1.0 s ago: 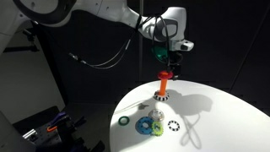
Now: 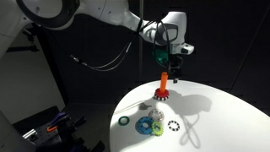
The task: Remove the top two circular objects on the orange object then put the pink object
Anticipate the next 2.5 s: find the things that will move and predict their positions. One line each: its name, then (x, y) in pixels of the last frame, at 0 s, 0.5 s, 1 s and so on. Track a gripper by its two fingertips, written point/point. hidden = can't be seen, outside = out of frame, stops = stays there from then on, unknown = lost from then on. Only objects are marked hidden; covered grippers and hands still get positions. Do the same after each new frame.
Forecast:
gripper: (175, 83)/(170, 76) (170, 78)/(164, 71) (162, 72)/(156, 66) (149, 71)/(142, 64) (138, 71)/(131, 65) (133, 71)/(125, 64)

